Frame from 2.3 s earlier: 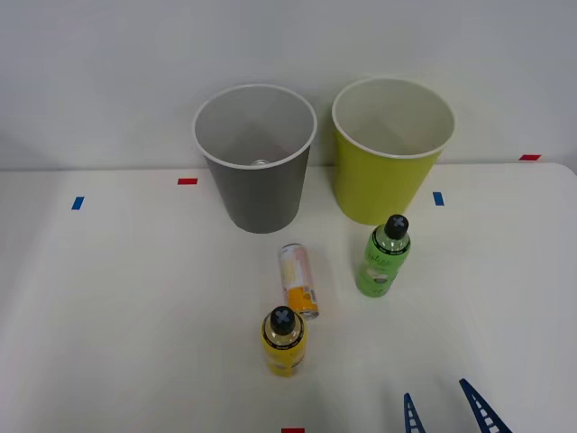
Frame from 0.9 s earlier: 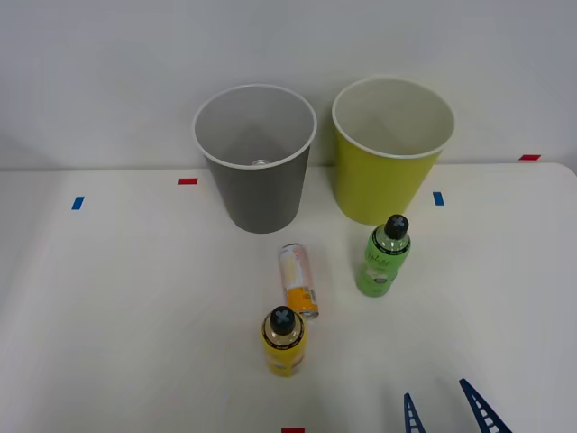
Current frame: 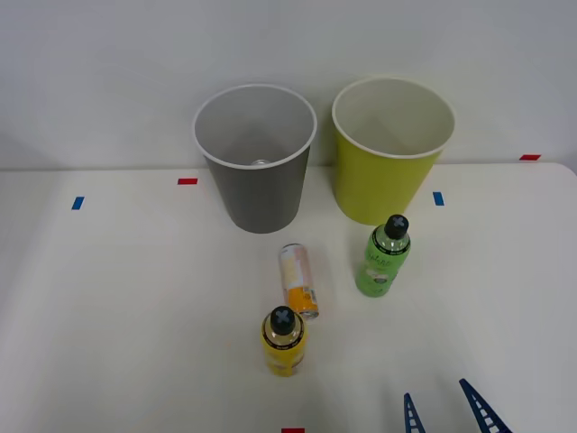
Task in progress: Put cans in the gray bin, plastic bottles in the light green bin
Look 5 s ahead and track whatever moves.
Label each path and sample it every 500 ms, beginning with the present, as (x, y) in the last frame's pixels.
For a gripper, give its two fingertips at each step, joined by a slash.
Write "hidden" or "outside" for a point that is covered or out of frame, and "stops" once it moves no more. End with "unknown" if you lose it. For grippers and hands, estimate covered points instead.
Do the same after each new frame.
robot's right gripper: (410, 398)/(460, 385) (415, 397)/(464, 387) (420, 365)/(471, 359) (402, 329)/(451, 325) (375, 291)/(434, 282) (367, 264)/(424, 254) (362, 250)/(419, 242) (360, 243)/(416, 236) (359, 241)/(415, 235) stops

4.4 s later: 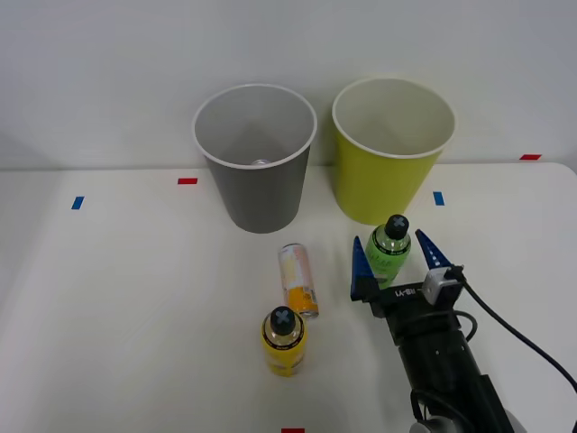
green plastic bottle with black cap: (383, 258) (383, 258) (383, 258) (385, 258) (389, 258) (396, 263) (413, 266) (426, 214) (435, 141) (438, 82) (419, 63)
robot's right gripper: (359, 239)/(416, 233) (358, 239)/(415, 232) (359, 241)/(416, 235) (369, 240)/(404, 236) (383, 236)/(391, 235) (391, 243)/(399, 242) (409, 244)/(418, 243) (425, 190)/(433, 191) (435, 95)/(443, 97) (438, 52)/(445, 55) (422, 24)/(429, 27)

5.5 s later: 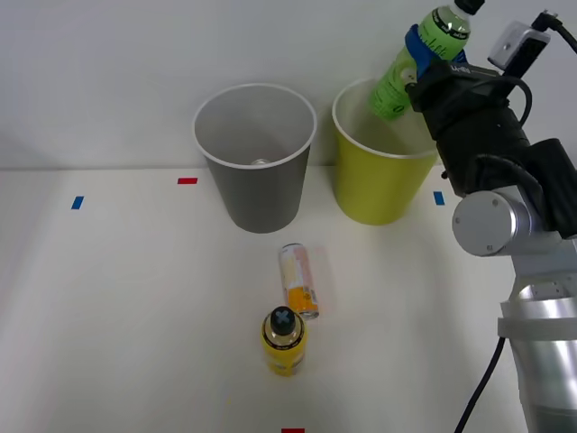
green plastic bottle with black cap: (425, 59) (422, 56) (406, 94) (391, 151) stops
robot's right gripper: (425, 29)/(433, 30) (417, 26)/(425, 28) (403, 21)/(440, 29) (397, 15)/(439, 24) (401, 33)/(443, 40) (440, 91)/(488, 94) (449, 182)/(497, 180) (447, 217)/(496, 216) (456, 261)/(508, 259) (457, 282)/(512, 273) (452, 312)/(505, 308)

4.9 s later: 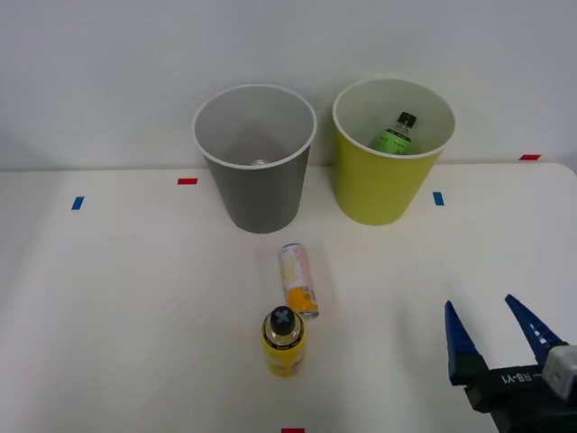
robot's right gripper: (453, 308)/(506, 303) (443, 358)/(489, 356) (434, 379)/(480, 375) (424, 382)/(493, 373) (422, 379)/(492, 365) (419, 369)/(487, 360) (422, 371)/(489, 366) stops

